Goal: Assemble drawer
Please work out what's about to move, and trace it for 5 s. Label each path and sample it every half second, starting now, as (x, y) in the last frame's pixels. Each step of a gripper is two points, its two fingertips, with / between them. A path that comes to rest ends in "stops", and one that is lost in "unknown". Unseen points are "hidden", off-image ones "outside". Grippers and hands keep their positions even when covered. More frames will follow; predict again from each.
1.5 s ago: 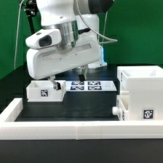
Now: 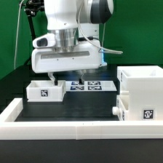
small white drawer with knob: (46, 91) (47, 91) (48, 91) (49, 91) (50, 91) (53, 87) (59, 78) (63, 80) (71, 83) (79, 86) (87, 89)
gripper: (57, 84)/(78, 82) (54, 92)/(75, 91) (55, 93)/(73, 92) (64, 93)/(66, 92) (64, 93)/(66, 92) (70, 86)/(71, 86) (73, 78)/(75, 78) (73, 79)/(74, 79) (73, 80)/(74, 80) (74, 83)/(74, 82) (79, 86)/(79, 86)

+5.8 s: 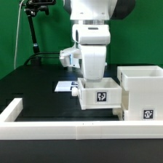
small white drawer with knob: (99, 93) (105, 95) (109, 95) (113, 95) (114, 95) (113, 96) (113, 96) (113, 96) (118, 96) (129, 95) (135, 95)
gripper: (88, 91)/(88, 91) (93, 93)/(93, 92) (98, 92)/(98, 92) (102, 92)/(101, 92) (103, 92)/(102, 92) (101, 84)/(99, 79) (79, 76)/(77, 69) (74, 94)/(72, 84) (88, 103)/(86, 91) (98, 100)/(96, 89) (103, 100)/(100, 89)

